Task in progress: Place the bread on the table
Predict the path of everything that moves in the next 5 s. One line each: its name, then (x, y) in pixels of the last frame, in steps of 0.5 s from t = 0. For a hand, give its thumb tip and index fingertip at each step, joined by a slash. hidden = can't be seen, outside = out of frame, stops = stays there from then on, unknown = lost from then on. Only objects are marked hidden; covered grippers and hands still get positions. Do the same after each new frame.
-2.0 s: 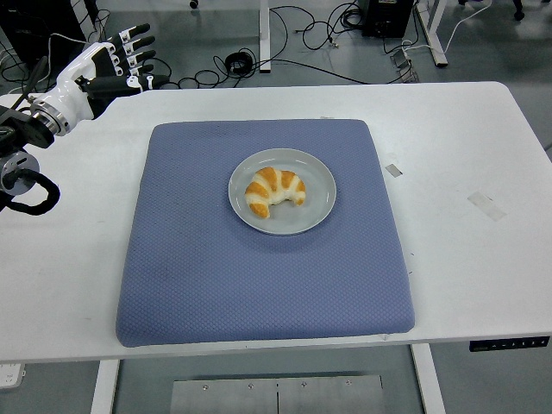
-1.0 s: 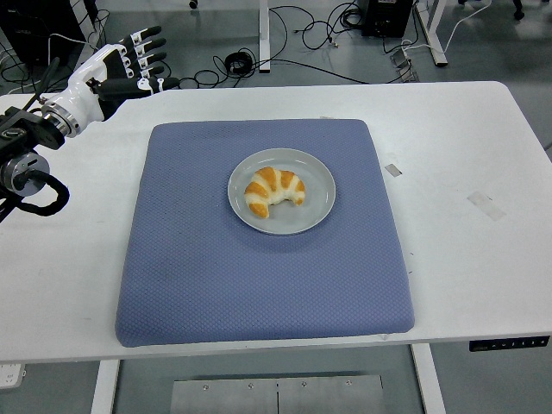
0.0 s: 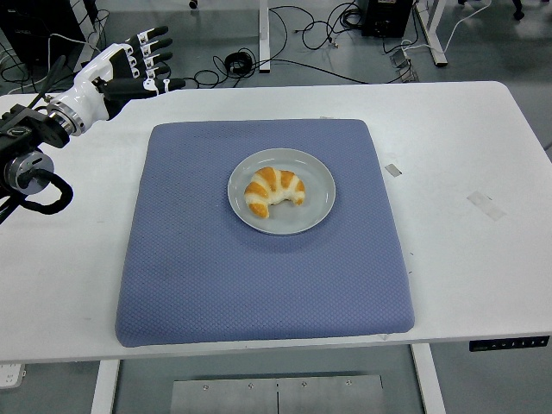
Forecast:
golden striped croissant: (274, 189) (274, 189) (274, 189) (274, 189) (274, 189) (274, 189) (274, 189) (274, 189) (273, 191) (271, 196) (269, 200)
black and white robot hand: (185, 83)/(167, 29) (232, 96)/(229, 28) (297, 142)/(321, 64) (290, 183)/(328, 116) (273, 200)/(308, 143) (276, 208)/(306, 151) (271, 203)/(294, 153) (278, 210)/(301, 160) (279, 209)/(301, 168) (280, 209)/(301, 173) (282, 204)/(300, 178)

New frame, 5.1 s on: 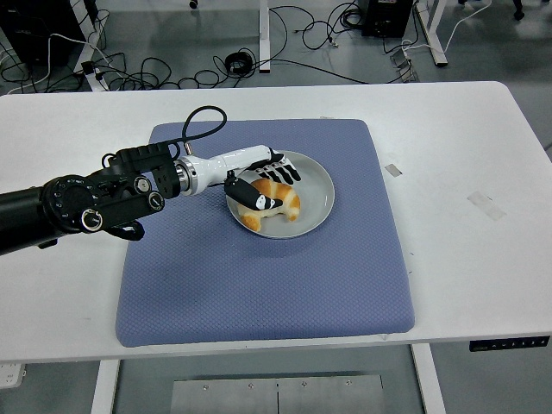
golden striped croissant: (268, 201) (268, 201) (268, 201) (265, 204) (262, 203) (254, 182) (232, 153) (202, 141) (178, 156) (172, 169) (171, 172)
black and white robot hand: (282, 203)/(300, 179) (281, 201)/(299, 178) (278, 211)/(299, 181) (276, 208)/(292, 189) (274, 201)/(285, 191) (267, 180)/(277, 170) (245, 149)/(253, 139) (214, 136)/(221, 125) (189, 150)/(196, 140) (183, 162)/(190, 152) (183, 165)/(189, 155)

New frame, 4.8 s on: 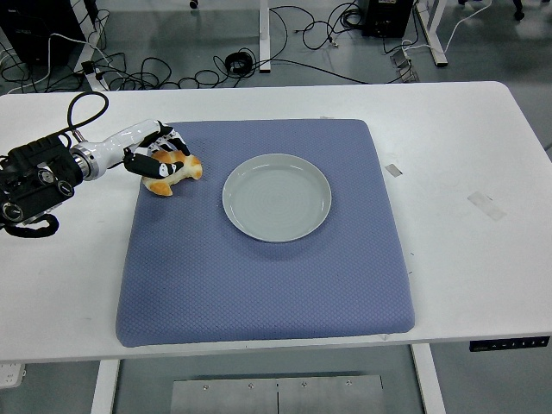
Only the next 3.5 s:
black and white robot hand: (183, 164)/(189, 154) (183, 167)/(190, 156) (183, 170)/(192, 146) (185, 162)/(193, 126) (187, 141)/(188, 89) (190, 121)/(181, 58) (183, 68)/(157, 10) (161, 62)/(130, 8)

